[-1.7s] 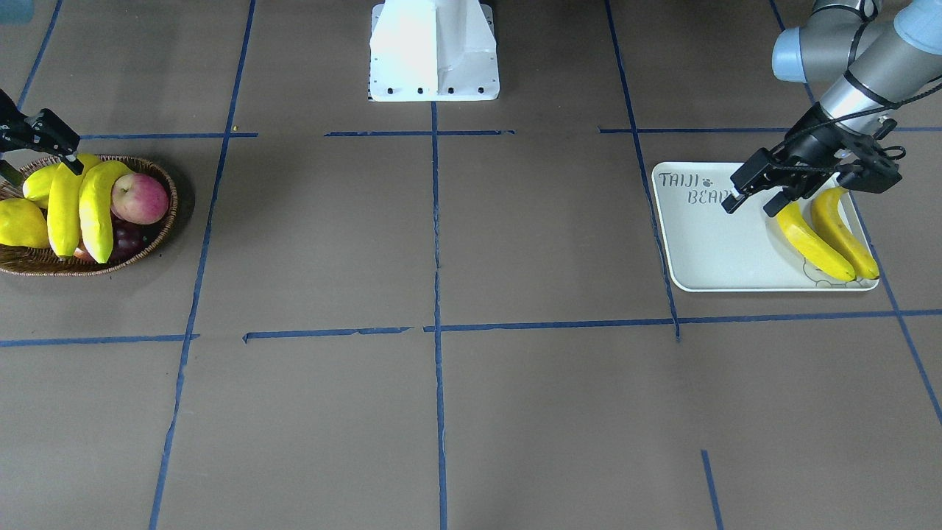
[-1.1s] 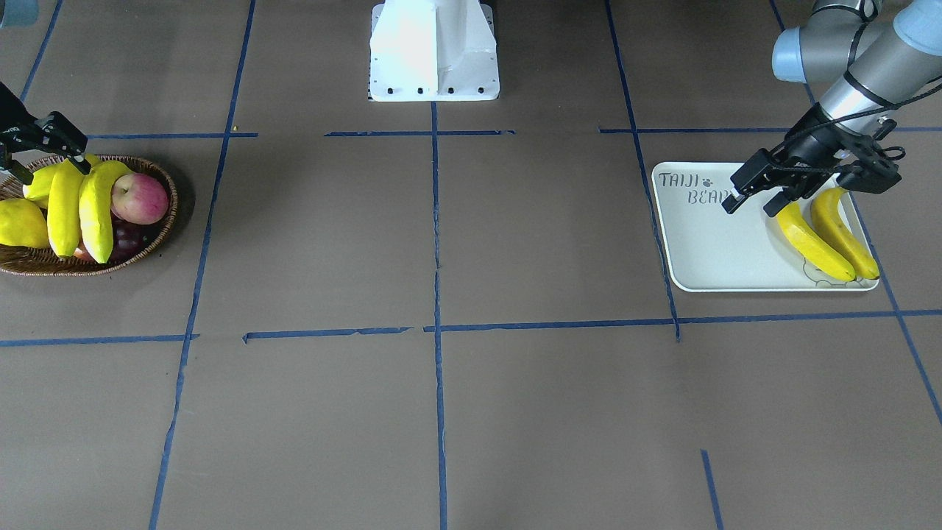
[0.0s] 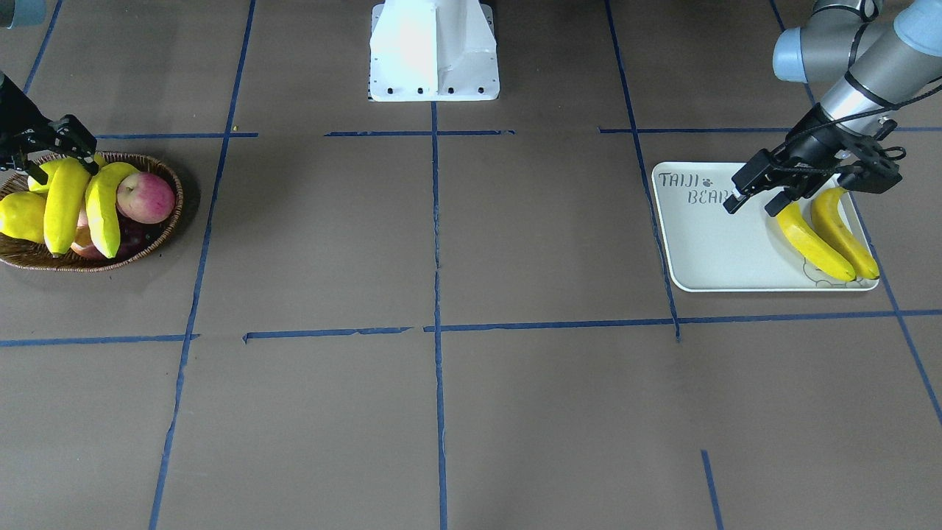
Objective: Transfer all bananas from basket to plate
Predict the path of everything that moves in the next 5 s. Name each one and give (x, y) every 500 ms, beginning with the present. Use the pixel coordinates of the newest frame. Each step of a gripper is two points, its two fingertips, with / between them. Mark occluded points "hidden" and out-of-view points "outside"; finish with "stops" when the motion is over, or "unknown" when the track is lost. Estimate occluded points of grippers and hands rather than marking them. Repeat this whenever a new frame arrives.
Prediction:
yellow banana: (65, 203) (67, 200) (73, 195) (87, 188) (173, 190) (266, 189) (354, 170) (425, 155) (435, 152) (441, 149) (443, 147)
robot's left gripper: (767, 214)/(729, 211) (767, 213)/(729, 210) (767, 213)/(729, 210) (760, 213)/(723, 211) (702, 212)/(666, 206) (604, 192)/(568, 184) (548, 182)/(511, 172) (499, 174)/(460, 161) (476, 169)/(436, 156) (467, 173)/(431, 164) (458, 170)/(427, 162)
robot's right gripper: (98, 174)/(54, 183) (93, 179)/(67, 184) (94, 168)/(72, 174) (103, 155)/(82, 164) (174, 165)/(154, 175) (288, 160)/(270, 172) (385, 132)/(367, 146) (441, 124)/(423, 140) (452, 119)/(434, 135) (458, 114)/(440, 130) (460, 113)/(442, 129)

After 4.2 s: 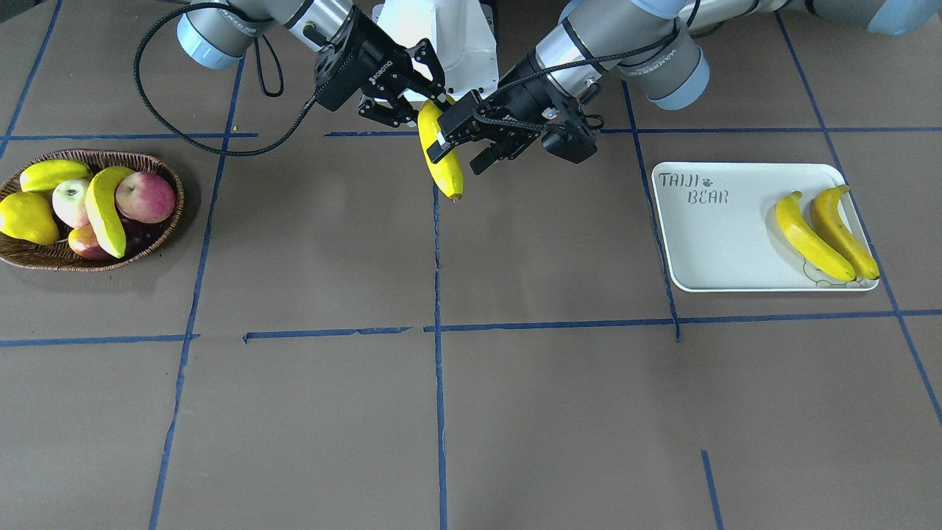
yellow banana: (440, 150) (442, 148) (443, 147) (444, 148) (445, 149) (448, 151) (455, 154) (520, 164) (585, 174) (650, 184) (708, 199)
robot's left gripper: (472, 170)/(432, 159) (462, 172)/(430, 164) (455, 167)/(423, 159) (447, 164)/(421, 157) (440, 164)/(425, 160) (441, 164)/(426, 161) (448, 171)/(434, 169) (478, 193)/(464, 194) (557, 197)/(544, 205) (656, 202)/(646, 213) (741, 212)/(731, 224)
robot's right gripper: (455, 117)/(437, 132) (459, 113)/(441, 129) (460, 113)/(442, 129) (459, 114)/(441, 130) (459, 116)/(441, 131) (464, 105)/(427, 137) (460, 100)/(416, 137) (403, 102)/(356, 137) (320, 121)/(274, 149) (241, 143)/(194, 164) (175, 164)/(119, 181)

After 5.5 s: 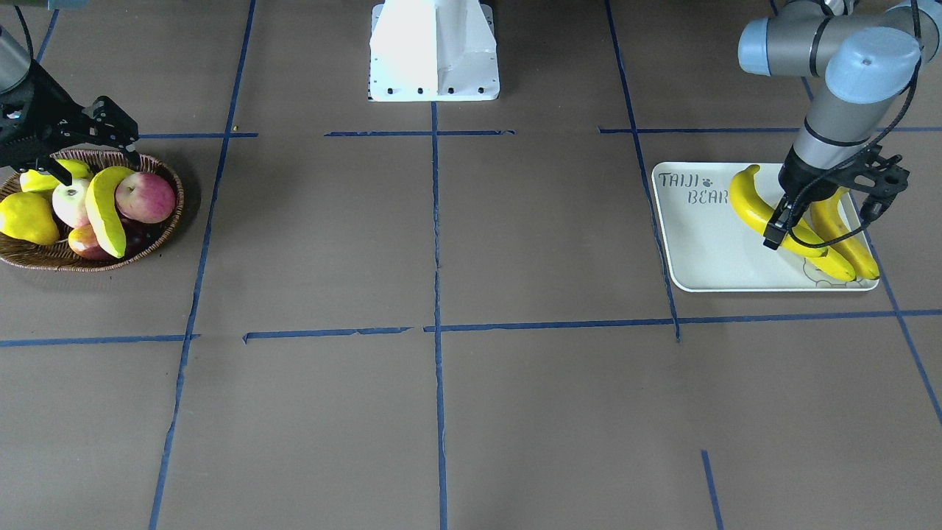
yellow banana: (765, 215) (774, 228) (783, 240) stops
robot's left gripper: (780, 232)/(771, 244) (792, 247)/(784, 258) (798, 254)/(791, 266) (814, 236)/(798, 263) (804, 204)/(786, 224) (765, 181)/(743, 192) stops
robot's right gripper: (135, 163)/(72, 181) (131, 163)/(68, 181) (131, 163)/(69, 181) (132, 162)/(69, 180) (127, 160)/(64, 178) (117, 161)/(57, 179) (133, 173)/(79, 192) (141, 172)/(93, 192) (124, 174)/(78, 197) (107, 192)/(63, 215) (116, 209)/(75, 228)

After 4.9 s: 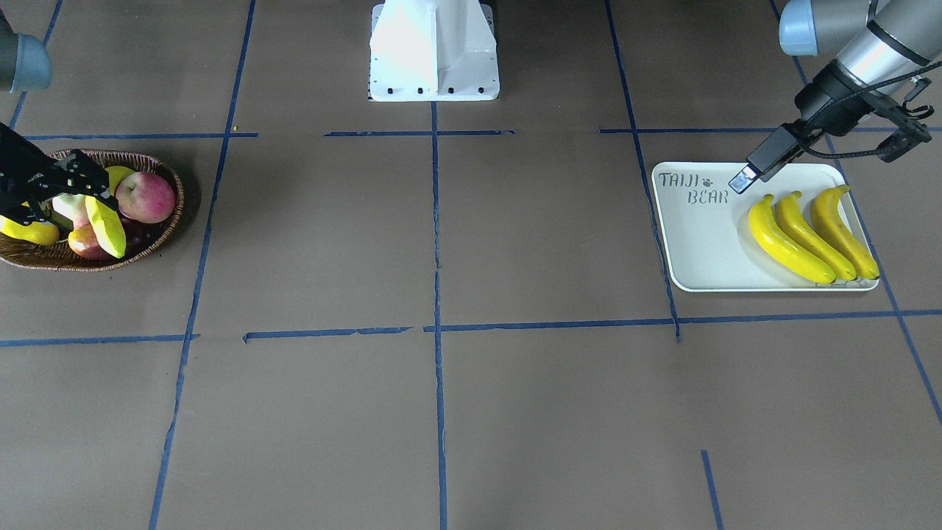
greenish-yellow banana: (104, 209) (104, 209) (105, 210) (103, 205) (97, 192) (90, 179) (159, 179) (237, 177) (327, 168) (417, 159) (433, 154)
robot's left gripper: (760, 180)/(736, 190) (760, 180)/(736, 190) (760, 180)/(736, 190) (760, 179)/(736, 190) (760, 179)/(736, 190) (743, 176)/(717, 184) (706, 169)/(677, 163) (608, 161)/(574, 145) (533, 158)/(496, 140) (496, 164)/(460, 151) (482, 171)/(449, 161)
robot's right gripper: (116, 208)/(75, 228) (124, 208)/(84, 227) (125, 203)/(88, 220) (126, 206)/(102, 217) (127, 198)/(106, 209) (103, 178)/(81, 190) (130, 176)/(109, 189) (247, 177)/(226, 190) (361, 165)/(338, 179) (428, 151)/(404, 164) (451, 145)/(426, 157)

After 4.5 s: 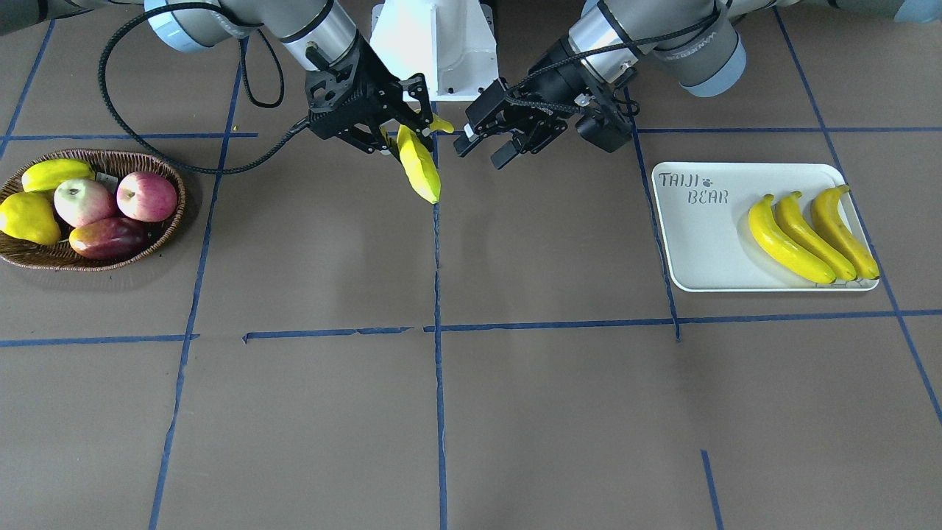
greenish-yellow banana: (419, 159) (433, 154) (447, 149) (455, 146) (456, 146) (457, 144) (458, 141) (494, 156) (540, 177) (598, 192) (682, 187)
robot's left gripper: (495, 164)/(459, 151) (482, 171)/(449, 161) (472, 171)/(439, 162) (466, 172)/(435, 164) (462, 172)/(435, 165) (456, 172)/(441, 168) (459, 172)/(444, 169) (469, 183)/(454, 181) (521, 216)/(507, 219) (617, 223)/(605, 232) (713, 216)/(701, 226)
robot's right gripper: (429, 151)/(405, 163) (451, 145)/(427, 157) (466, 137)/(441, 150) (470, 135)/(445, 148) (471, 135)/(446, 148) (471, 134)/(446, 147) (480, 121)/(432, 146) (459, 102)/(406, 133) (366, 105)/(314, 133) (273, 148)/(220, 168) (169, 174)/(110, 195)

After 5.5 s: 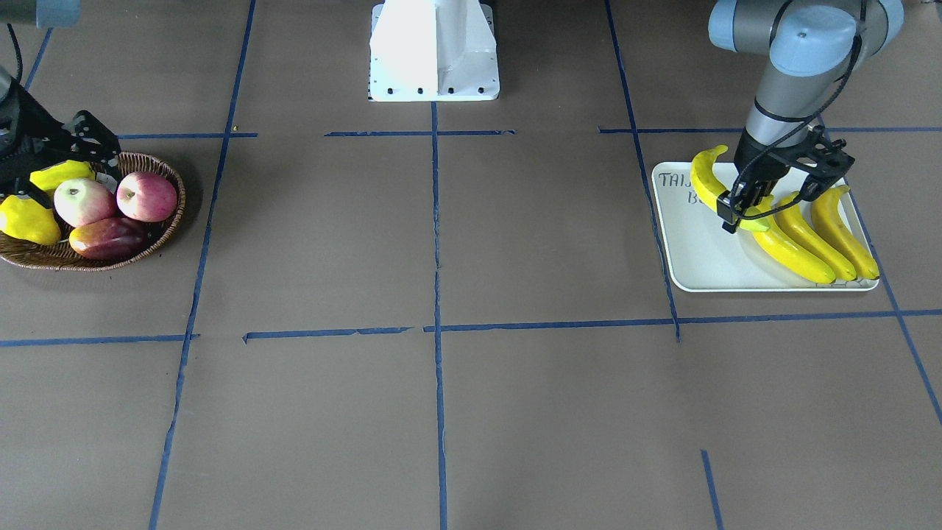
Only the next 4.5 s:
greenish-yellow banana: (718, 191) (752, 231) (766, 254) stops
robot's left gripper: (755, 235)/(744, 245) (792, 263)/(782, 273) (814, 253)/(788, 277) (868, 234)/(836, 253) outside/(896, 217) outside outside outside stops
robot's right gripper: (87, 180)/(22, 206) (67, 183)/(1, 210) (67, 184)/(0, 211) (60, 183)/outside (3, 176)/outside outside outside outside stops

